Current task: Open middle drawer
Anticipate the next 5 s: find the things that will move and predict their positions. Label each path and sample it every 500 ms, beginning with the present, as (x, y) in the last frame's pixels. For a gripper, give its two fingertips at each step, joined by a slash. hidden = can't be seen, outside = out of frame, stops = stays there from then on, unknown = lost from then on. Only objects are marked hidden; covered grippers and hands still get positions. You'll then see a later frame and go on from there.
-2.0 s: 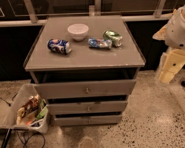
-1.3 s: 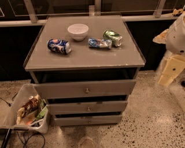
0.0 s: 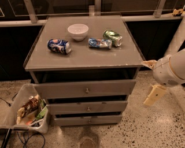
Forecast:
robot gripper: (141, 63)/(145, 106) (130, 74)/(135, 113) (120, 86)/(125, 124) (116, 93)/(120, 129) (114, 96)/(114, 131) (110, 97)/(111, 130) (109, 97)/(107, 128) (110, 98)/(106, 127) (110, 99)/(106, 127) (109, 98)/(104, 126) (107, 98)/(103, 125)

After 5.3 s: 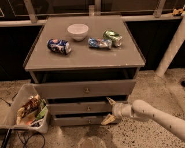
robot gripper: (106, 97)/(102, 124) (106, 97)/(101, 123) (104, 98)/(99, 120) (103, 100)/(100, 112) (102, 101)/(101, 108) (102, 102)/(101, 107) (102, 102)/(101, 107) (102, 102)/(101, 107) (102, 103)/(101, 109) stops

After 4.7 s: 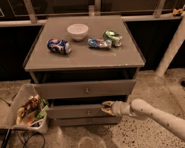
robot gripper: (102, 103)/(101, 109) (102, 103)/(101, 110) (102, 102)/(100, 115) (102, 104)/(100, 111) (101, 104)/(101, 110) (102, 106)/(102, 111) (103, 110)/(103, 112) (105, 121)/(105, 123) (105, 124)/(105, 126) (107, 115)/(105, 127) (109, 106)/(105, 128)

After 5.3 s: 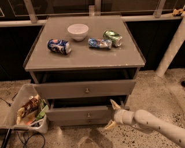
gray drawer with metal knob: (87, 108) (87, 108) (87, 107) (87, 107) (87, 108) (87, 108) (87, 109) (87, 110) (87, 111) (87, 113) (87, 113)
robot gripper: (110, 99)/(105, 129) (111, 99)/(104, 128) (110, 99)/(103, 125) (109, 100)/(103, 120) (108, 103)/(103, 116) (106, 105)/(103, 114) (106, 106)/(104, 114) (106, 108)/(104, 116) (107, 109)/(104, 118) (107, 112)/(104, 121) (107, 112)/(105, 121)

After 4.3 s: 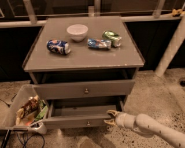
robot gripper: (107, 112)/(104, 121) (107, 112)/(104, 121) (107, 113)/(105, 122) (108, 113)/(105, 122) (108, 113)/(106, 122) (108, 114)/(105, 123) (108, 115)/(106, 124) (109, 116)/(106, 124) (108, 116)/(106, 125) (109, 117)/(106, 128) (109, 118)/(106, 129)

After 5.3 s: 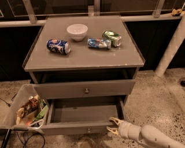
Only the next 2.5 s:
robot gripper: (110, 119)/(107, 127) (110, 119)/(108, 127) (111, 122)/(110, 128) stops

